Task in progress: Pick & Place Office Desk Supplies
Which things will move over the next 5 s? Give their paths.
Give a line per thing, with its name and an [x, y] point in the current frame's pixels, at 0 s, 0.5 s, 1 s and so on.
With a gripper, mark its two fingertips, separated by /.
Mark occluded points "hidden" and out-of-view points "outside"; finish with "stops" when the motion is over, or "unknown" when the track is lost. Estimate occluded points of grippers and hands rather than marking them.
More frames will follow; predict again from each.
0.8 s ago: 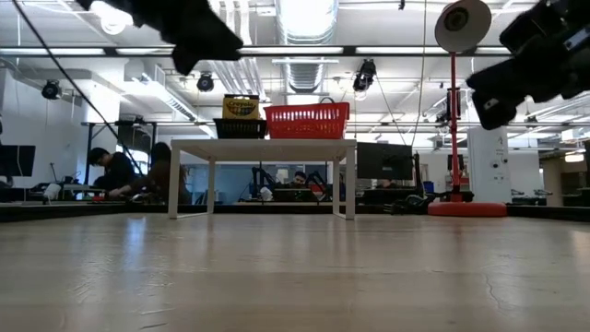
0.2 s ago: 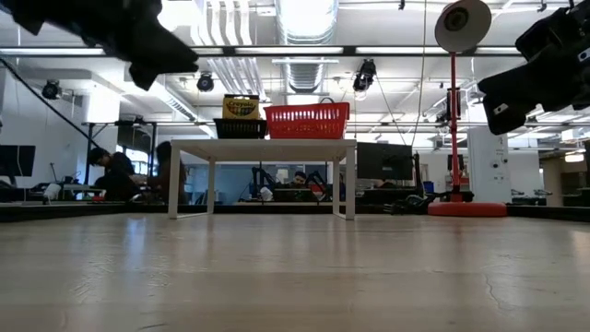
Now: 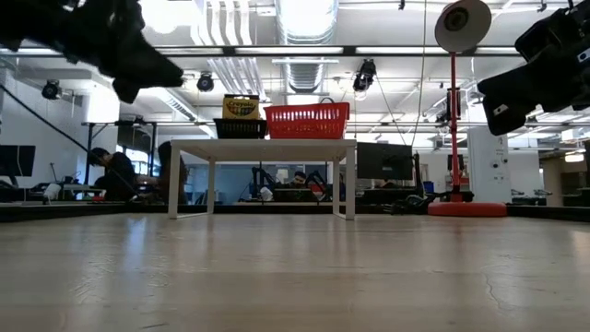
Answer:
robot's left gripper: [185, 82]/[184, 73] [163, 135]/[164, 129] [151, 127]/[147, 121] [138, 80]/[137, 80] [147, 82]/[147, 82] [149, 84]/[147, 83] stops
robot's right gripper: [481, 88]/[481, 88] [481, 88]/[481, 88] [481, 90]/[481, 90] [481, 90]/[481, 90] [480, 91]/[480, 91] [480, 91]/[480, 91] [480, 91]/[480, 91] [481, 80]/[481, 80] [484, 69]/[484, 69] [483, 73]/[483, 73] [483, 74]/[483, 74]

